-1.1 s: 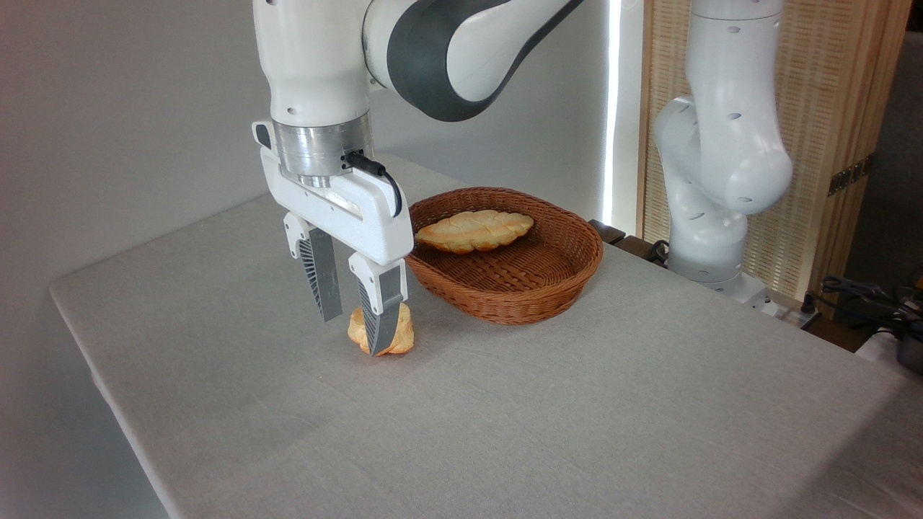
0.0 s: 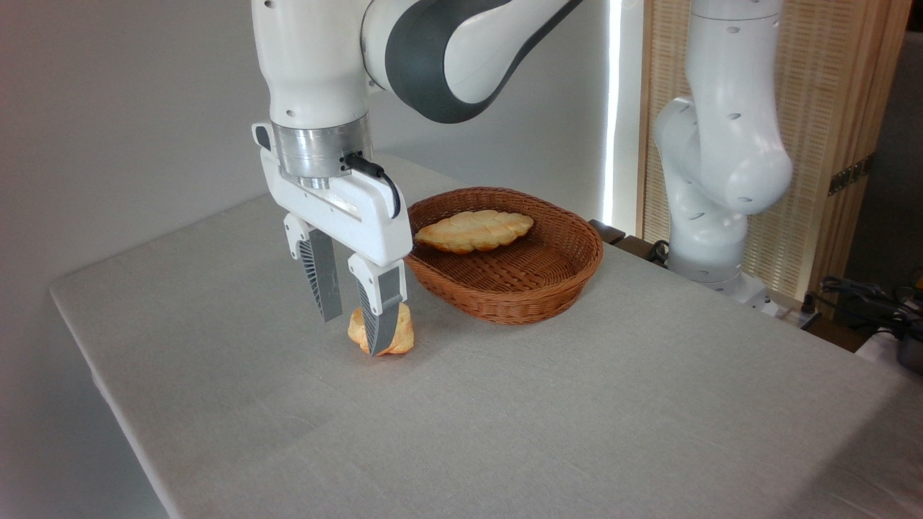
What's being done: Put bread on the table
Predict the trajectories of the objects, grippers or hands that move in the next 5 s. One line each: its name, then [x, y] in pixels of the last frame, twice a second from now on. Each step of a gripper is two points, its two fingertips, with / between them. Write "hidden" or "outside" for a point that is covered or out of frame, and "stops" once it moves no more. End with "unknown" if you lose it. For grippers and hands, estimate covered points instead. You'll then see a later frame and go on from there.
white gripper with gray fingers: [375, 355]/[329, 320] [375, 355]/[329, 320] [375, 355]/[329, 320] [375, 355]/[329, 320] [370, 349]/[325, 314] [363, 342]/[320, 306] [385, 312]/[353, 279] [414, 276]/[395, 248] [443, 241]/[437, 217] [454, 238]/[450, 213] [461, 244]/[456, 216]

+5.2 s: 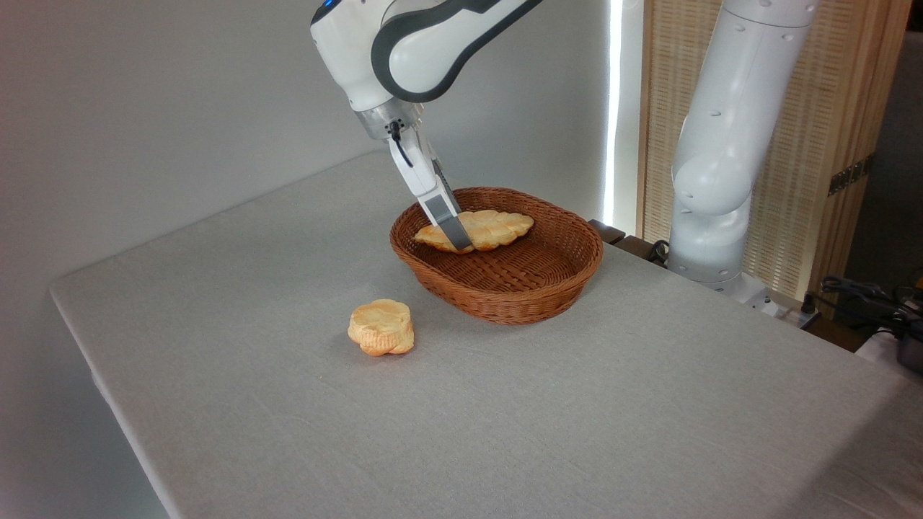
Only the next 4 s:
long flat braided bread: [475, 231] [475, 231] [475, 229] [466, 212] [417, 199] [347, 246] [337, 272] [332, 303] [330, 303]
white gripper with gray fingers: [464, 247]/[459, 218] [464, 251]/[460, 229] [463, 249]/[460, 234] [453, 226]/[448, 212] [404, 209]/[401, 196] [339, 258]/[331, 243] [329, 285]/[321, 270] [335, 300]/[317, 268] [327, 310]/[297, 277]

